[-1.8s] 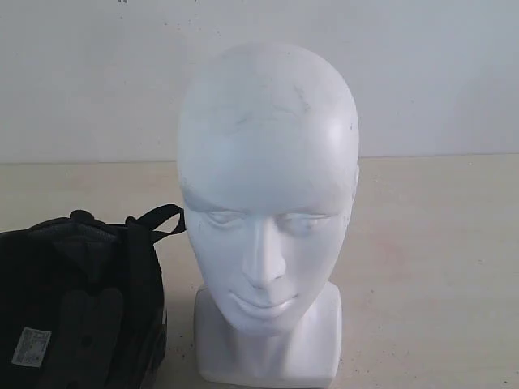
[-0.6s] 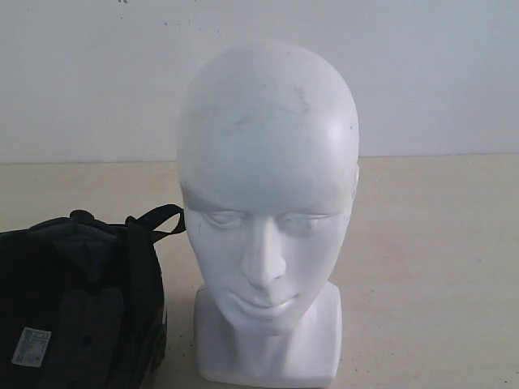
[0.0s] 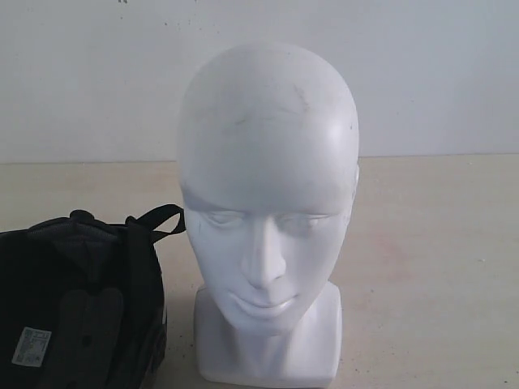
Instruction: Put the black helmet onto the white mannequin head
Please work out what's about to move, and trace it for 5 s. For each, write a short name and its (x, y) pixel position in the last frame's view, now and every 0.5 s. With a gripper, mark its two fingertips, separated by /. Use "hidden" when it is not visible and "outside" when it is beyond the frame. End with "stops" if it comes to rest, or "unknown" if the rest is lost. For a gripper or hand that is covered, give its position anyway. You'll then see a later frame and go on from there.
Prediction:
left gripper: outside outside outside (57, 284)/(45, 270) (101, 344)/(79, 293) (131, 350)/(98, 316) (146, 353)/(112, 326) (160, 355)/(125, 336) (169, 360)/(130, 349) (168, 342)/(132, 334) (157, 328)/(135, 323)

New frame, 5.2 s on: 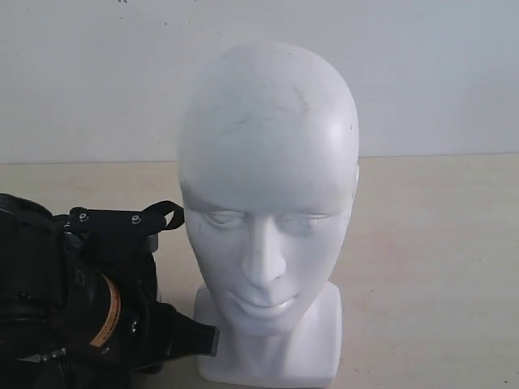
black helmet with tinted visor: (63, 308) (28, 304) (20, 242) (24, 176) (26, 123) (19, 76) (12, 29) hidden hidden (6, 53) (11, 27)
left gripper: (150, 326)/(136, 323) (83, 318)/(69, 313) (24, 239)/(7, 229) (19, 169)/(2, 157) (24, 138)/(4, 126) outside outside outside outside outside outside

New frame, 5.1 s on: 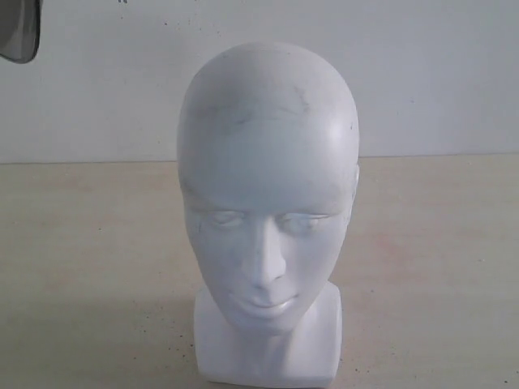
black helmet with tinted visor: (12, 20) (69, 4) (61, 0) hidden (46, 15) (52, 11) (49, 5) (62, 11) (103, 2) (233, 4) (334, 7)

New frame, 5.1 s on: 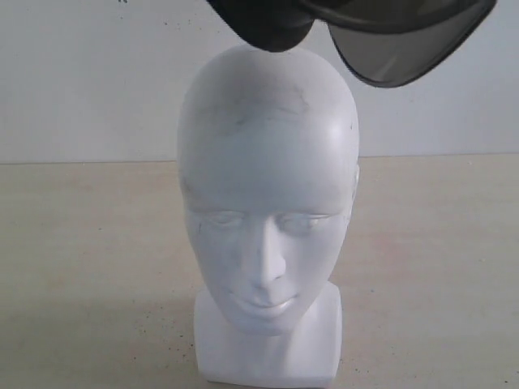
black helmet with tinted visor: (353, 8) (397, 28) (402, 33) (405, 37) (403, 41) (391, 44) (379, 46) (366, 52) (347, 64) (326, 72) (311, 84)
left gripper: outside outside outside outside outside outside outside (261, 0)/(268, 2) (240, 0)/(244, 10) (218, 3)/(221, 18) (206, 25)/(207, 44)

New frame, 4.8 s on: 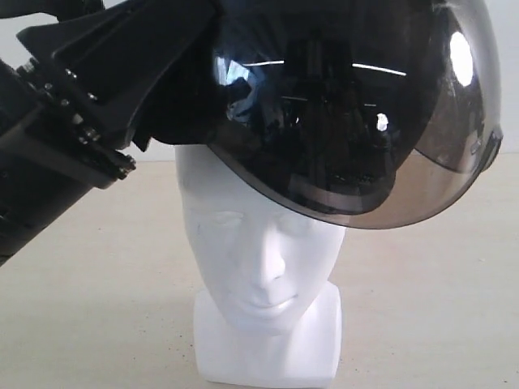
black helmet with tinted visor: (316, 77) (302, 94) (288, 111) (280, 124) (282, 129) (291, 137) (302, 146) stops
left gripper: (211, 6)/(212, 26) (200, 52)/(199, 71) (188, 97)/(186, 115) (183, 127)/(180, 143) (187, 131)/(184, 147) (116, 132)/(110, 145) (26, 131)/(16, 142) (27, 190)/(19, 194) (66, 214)/(58, 214) (128, 182)/(120, 182) (166, 216)/(159, 212)

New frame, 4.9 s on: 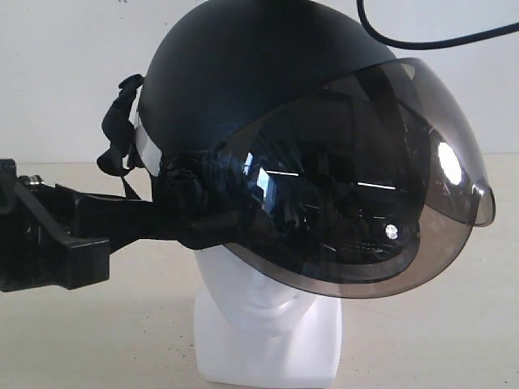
left gripper: (169, 219)/(161, 215) (157, 204)/(150, 200) (147, 188)/(141, 185) (143, 173)/(135, 173) (102, 181)/(91, 188) (105, 185)/(80, 213) (108, 187)/(72, 234) (139, 193)/(111, 234) (161, 192)/(142, 227) (170, 188)/(161, 216) (169, 185)/(162, 209)

